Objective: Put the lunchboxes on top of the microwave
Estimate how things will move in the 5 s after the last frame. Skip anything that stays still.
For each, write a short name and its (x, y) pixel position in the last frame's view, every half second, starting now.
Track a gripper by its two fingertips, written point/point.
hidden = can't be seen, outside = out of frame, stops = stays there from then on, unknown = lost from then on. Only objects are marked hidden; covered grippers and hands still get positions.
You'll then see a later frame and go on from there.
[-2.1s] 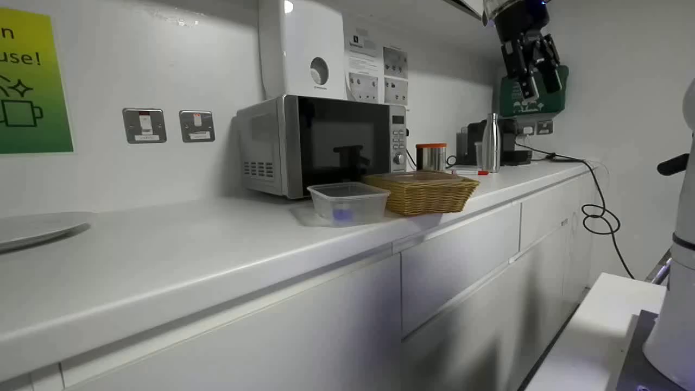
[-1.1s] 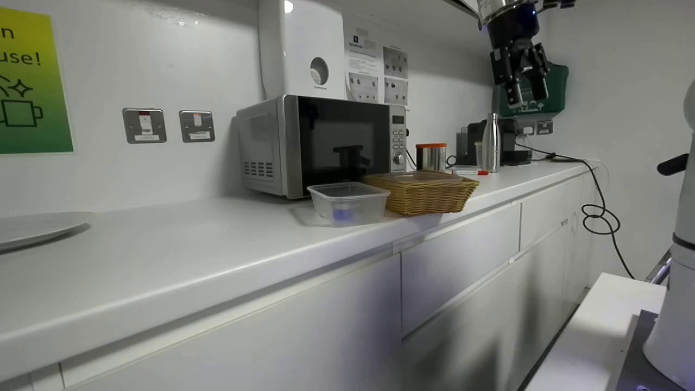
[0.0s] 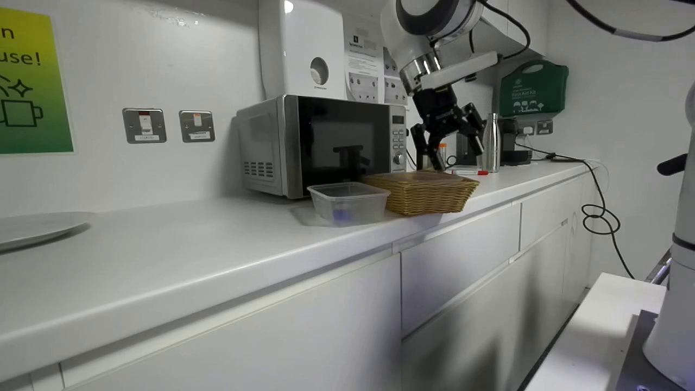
woven wicker basket: (421, 192) (421, 192) (416, 192) (411, 192) (406, 185) (397, 157) (393, 126) (397, 107) (409, 98) (417, 76) (399, 71)
shallow clear plastic lunchbox: (421, 187) (421, 187) (417, 186) (412, 185) (407, 177) (397, 148) (393, 117) (395, 100) (407, 91) (413, 70) (397, 64)
gripper: (477, 156)/(443, 171) (472, 174)/(433, 185) (459, 182)/(435, 186) (448, 183)/(441, 184) (443, 178)/(438, 179) (425, 134)/(421, 134) (420, 99)/(415, 100) (415, 83)/(410, 84) (436, 76)/(432, 76) (441, 55)/(438, 56) (423, 48)/(419, 48)

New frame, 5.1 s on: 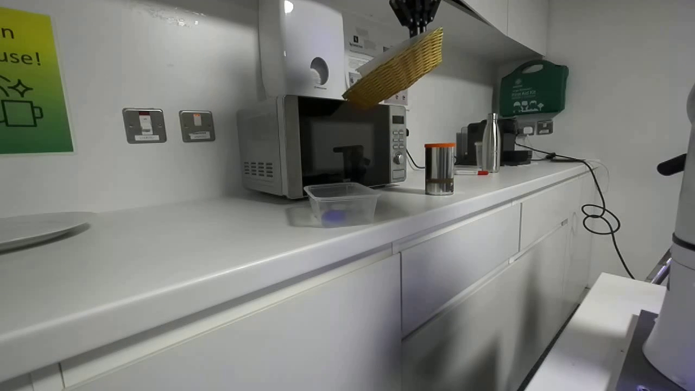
woven wicker basket: (396, 71) (380, 69) (374, 72) (368, 64) (362, 56) (357, 50) (354, 45) (357, 54) (359, 70) (360, 82) (358, 87)
shallow clear plastic lunchbox: (394, 63) (379, 62) (374, 67) (368, 61) (362, 54) (357, 48) (354, 43) (356, 50) (359, 65) (360, 78) (358, 83)
gripper: (420, 48)/(417, 48) (405, 48)/(401, 49) (400, 61)/(397, 62) (397, 63)/(394, 64) (392, 51)/(388, 51) (388, 43)/(383, 43) (381, 30)/(376, 30) (388, 35)/(384, 35) (388, 55)/(384, 56) (388, 70)/(384, 71) (383, 80)/(380, 81)

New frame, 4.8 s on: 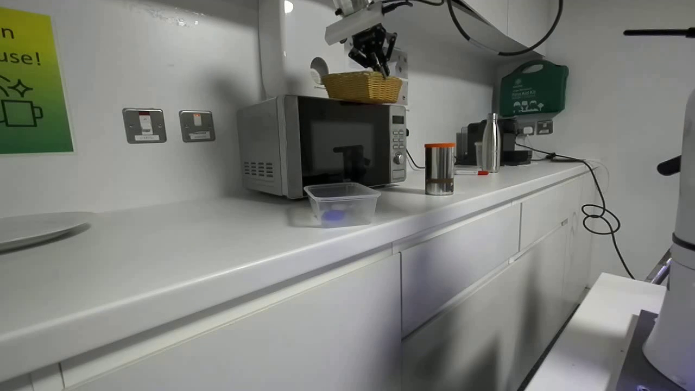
woven wicker basket: (362, 87) (352, 87) (349, 86) (343, 86) (329, 84) (324, 85) stops
shallow clear plastic lunchbox: (362, 83) (352, 83) (349, 81) (343, 80) (329, 78) (324, 79) stops
gripper: (386, 78)/(382, 79) (378, 83)/(374, 84) (374, 84)/(370, 85) (370, 79)/(366, 79) (356, 78)/(352, 78) (350, 79)/(346, 79) (349, 79)/(345, 79) (353, 92)/(337, 96) (360, 82)/(331, 88) (369, 61)/(338, 68) (405, 34)/(371, 45)

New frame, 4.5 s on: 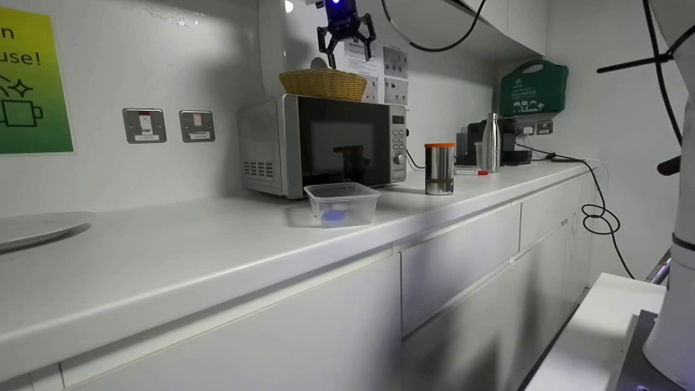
gripper: (367, 63)/(336, 70) (403, 35)/(369, 46) (436, 45)/(404, 57) (456, 98)/(428, 112) (443, 158)/(416, 177) (424, 142)/(392, 154) (411, 146)/(375, 155) (397, 169)/(361, 178) (394, 188)/(357, 199) (391, 201)/(365, 209) (380, 189)/(376, 189)

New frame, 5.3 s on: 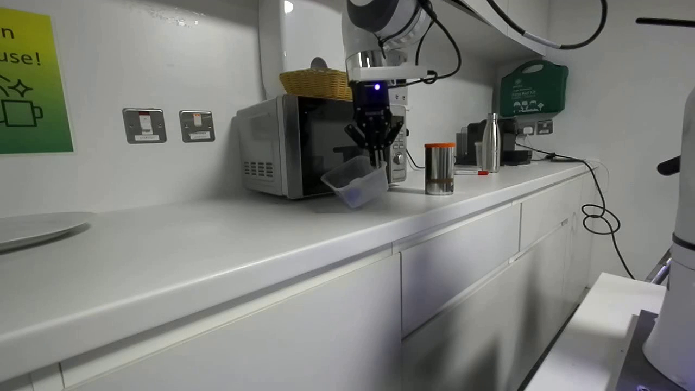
clear lunchbox with blue spot: (356, 181) (364, 142) (371, 105) (377, 76) (373, 57) (363, 51) (356, 49) (348, 49) (337, 55) (331, 62) (326, 68)
gripper: (380, 169)/(378, 169) (380, 139)/(378, 139) (394, 90)/(392, 90) (399, 63)/(398, 63) (397, 44)/(396, 44) (384, 40)/(383, 40) (371, 36)/(370, 36) (369, 43)/(367, 42) (353, 52)/(352, 52) (342, 60)/(340, 59) (336, 68)/(335, 67)

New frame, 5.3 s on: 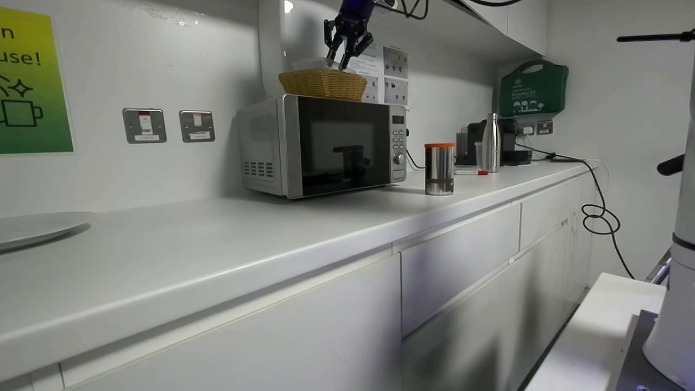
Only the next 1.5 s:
gripper: (341, 71)/(330, 67) (357, 70)/(329, 63) (395, 55)/(359, 58) (418, 60)/(384, 61)

